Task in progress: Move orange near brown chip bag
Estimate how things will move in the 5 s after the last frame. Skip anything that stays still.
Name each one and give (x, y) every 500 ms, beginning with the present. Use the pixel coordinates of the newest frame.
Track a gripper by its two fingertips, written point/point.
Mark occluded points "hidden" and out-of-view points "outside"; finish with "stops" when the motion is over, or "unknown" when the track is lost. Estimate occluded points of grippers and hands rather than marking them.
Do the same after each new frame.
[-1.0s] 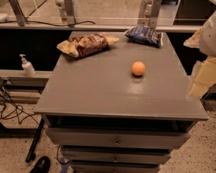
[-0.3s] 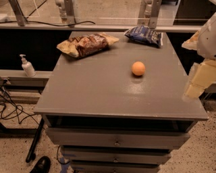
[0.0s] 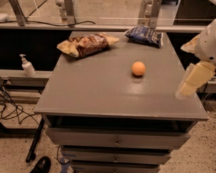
orange: (138, 69) (138, 69) (138, 69) (138, 69) (138, 69) (138, 69) (135, 71) (137, 68) (137, 63) (126, 58) (114, 53)
robot gripper: (179, 97)/(181, 48) (165, 89)/(176, 49) (151, 85)/(167, 52) (139, 84)/(157, 56) (133, 82)/(150, 57) (129, 79)/(143, 60) (130, 77)/(137, 67) (131, 75)/(138, 64) (132, 70)/(139, 60) (121, 65)/(128, 55) (110, 60)/(116, 50)

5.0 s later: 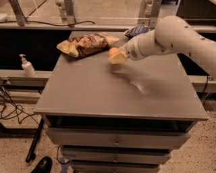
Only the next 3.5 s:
orange: (114, 53) (104, 53) (98, 52) (96, 51) (95, 51) (95, 52) stops
robot gripper: (110, 60)/(116, 50) (100, 59)/(106, 49) (93, 58)/(100, 49) (91, 57)/(98, 48) (92, 58)/(100, 46) (93, 60)/(103, 43) (95, 63)/(107, 40) (117, 55)/(130, 32)

